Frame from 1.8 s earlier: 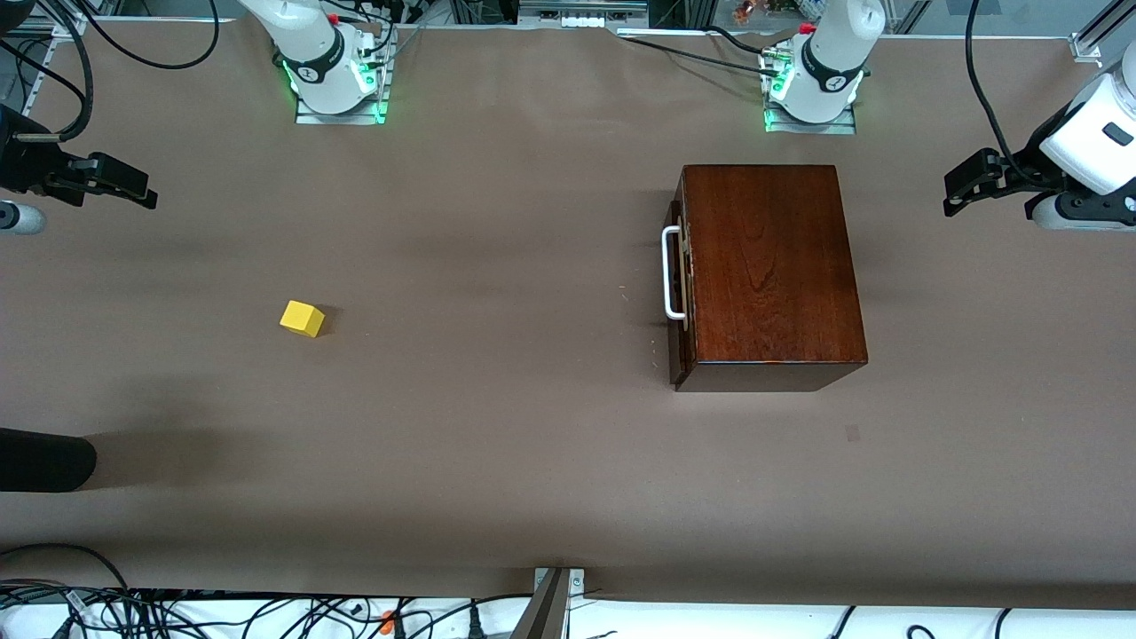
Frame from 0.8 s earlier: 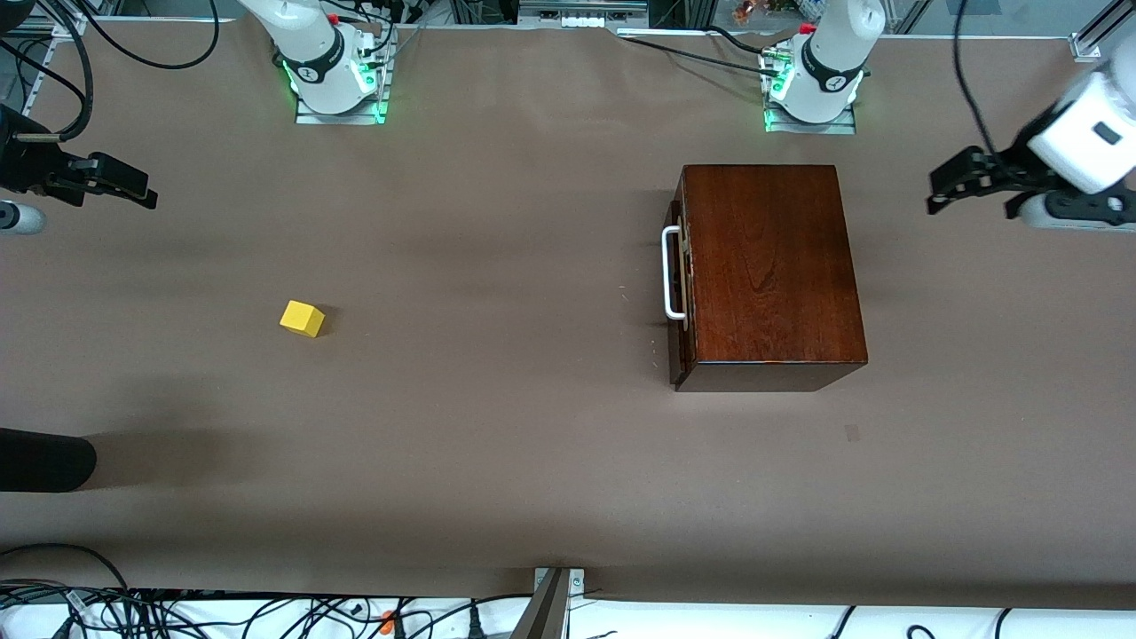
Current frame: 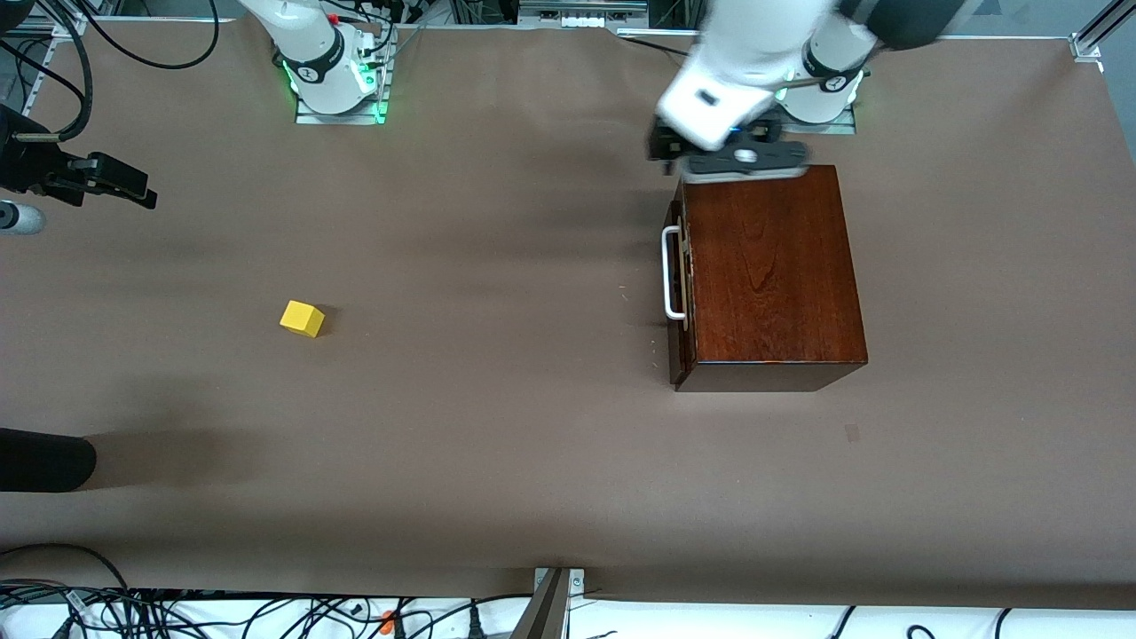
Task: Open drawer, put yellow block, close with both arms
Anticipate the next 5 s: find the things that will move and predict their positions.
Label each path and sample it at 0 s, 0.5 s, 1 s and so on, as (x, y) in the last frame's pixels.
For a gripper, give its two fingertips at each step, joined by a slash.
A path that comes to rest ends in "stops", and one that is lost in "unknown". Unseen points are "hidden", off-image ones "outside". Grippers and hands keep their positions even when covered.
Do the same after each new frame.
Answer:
wooden drawer with white handle: (753, 275) (753, 275) (753, 275) (753, 275) (753, 275) (753, 275) (753, 275) (748, 275) (738, 275) (726, 275) (711, 275)
robot's left gripper: (672, 168)/(740, 164) (615, 198)/(675, 191) (624, 239)/(678, 233) (623, 251)/(675, 247) (622, 256)/(672, 254) (623, 263)/(671, 261) (618, 267)/(666, 265) (614, 270)/(662, 265) (602, 269)/(650, 264) (589, 270)/(637, 264) (576, 271)/(624, 265)

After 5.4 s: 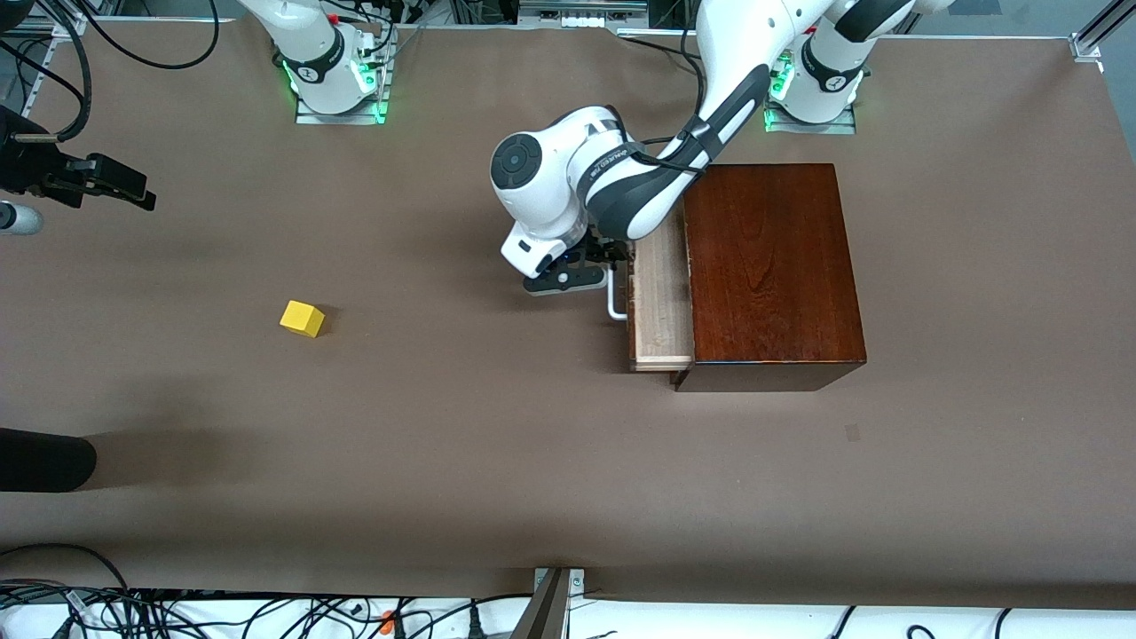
yellow block: (302, 319) (302, 319) (302, 319) (302, 319) (302, 319) (302, 319) (302, 319) (293, 318) (279, 315) (321, 303) (422, 279)
wooden drawer with white handle: (699, 275) (684, 275) (677, 275) (674, 275) (671, 275) stops
robot's left gripper: (564, 272)/(611, 265) (548, 272)/(596, 266) (539, 273)/(587, 267) (539, 273)/(587, 267) (539, 273)/(587, 267) (543, 276)/(591, 269) (515, 267)/(566, 261) (499, 249)/(554, 244) (593, 248)/(654, 245) (771, 229)/(837, 229) (937, 219)/(1005, 223)
robot's right gripper: (82, 201)/(150, 204) (86, 213)/(153, 216) (89, 216)/(154, 220) (140, 264)/(196, 278) (217, 306)/(265, 321) (264, 312)/(305, 326) (280, 316)/(320, 329) (294, 320)/(317, 327) (277, 320)/(302, 328) (274, 309)/(299, 325) (385, 289)/(406, 312)

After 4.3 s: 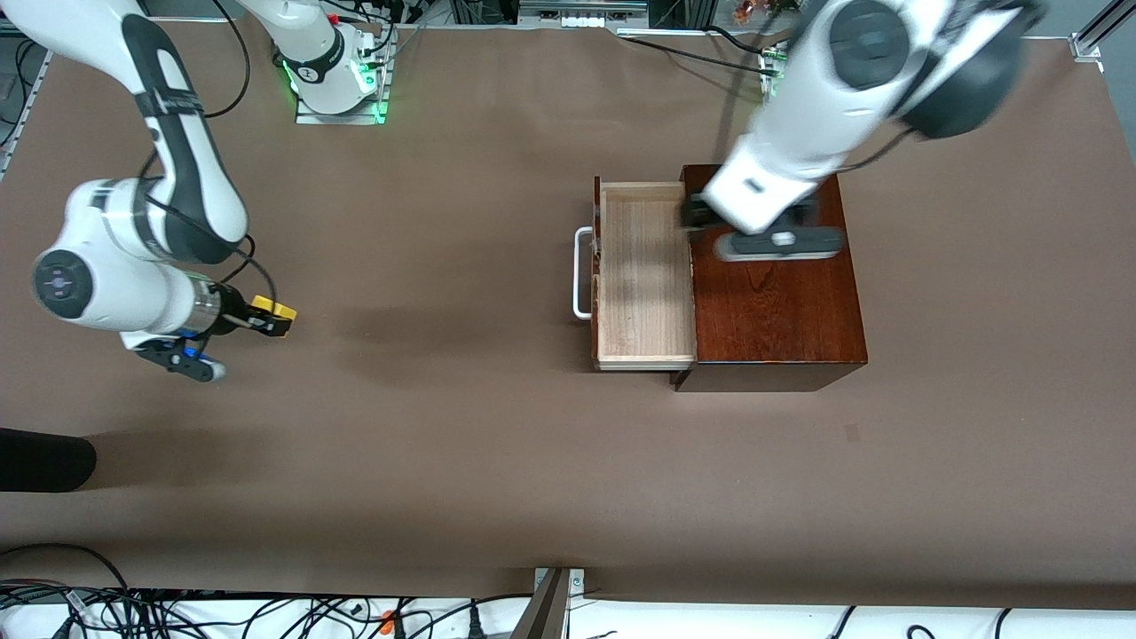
yellow block: (272, 314) (372, 291) (473, 268) (545, 252) (576, 248) (607, 244) (627, 241) stops
robot's left gripper: (693, 233)/(756, 231) (855, 230)/(922, 232) (942, 213)/(1010, 220) (941, 212)/(1012, 219) (946, 206)/(1020, 212) (945, 205)/(1018, 211) (940, 205)/(1013, 212) (939, 205)/(1013, 212) (950, 205)/(1025, 211) (915, 201)/(989, 213) (734, 183)/(798, 217)
robot's right gripper: (260, 314)/(285, 324) (328, 302)/(349, 322) (444, 269)/(462, 295) (570, 234)/(581, 263) (621, 217)/(628, 244) (624, 226)/(631, 251) (621, 228)/(631, 264) (607, 211)/(620, 259) (510, 254)/(540, 299) (344, 311)/(391, 346) (145, 304)/(203, 317)

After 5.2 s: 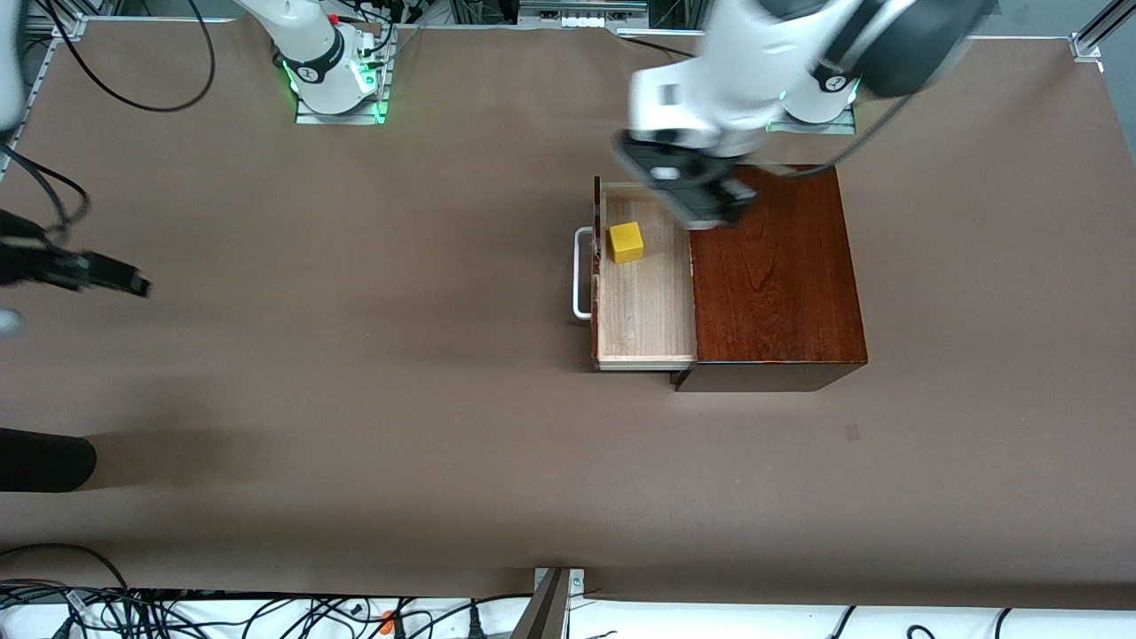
yellow block: (627, 241) (627, 241) (629, 242) (637, 242) (645, 243) (651, 243) hidden hidden hidden hidden hidden
wooden drawer with white handle: (664, 275) (664, 275) (666, 275) (676, 275) (686, 275) (693, 275) (724, 275) (748, 275) stops
robot's left gripper: (655, 175)/(703, 221) (559, 182)/(562, 235) (563, 218)/(558, 265) (587, 237)/(584, 284) (604, 240)/(603, 288) (619, 240)/(619, 289) (651, 246)/(657, 295) (669, 249)/(677, 299) (681, 253)/(690, 302) (624, 242)/(650, 282) (716, 233)/(778, 267)
robot's right gripper: (82, 283)/(144, 289) (93, 204)/(160, 201) (97, 207)/(163, 205) (90, 215)/(156, 213) (71, 228)/(141, 226) stops

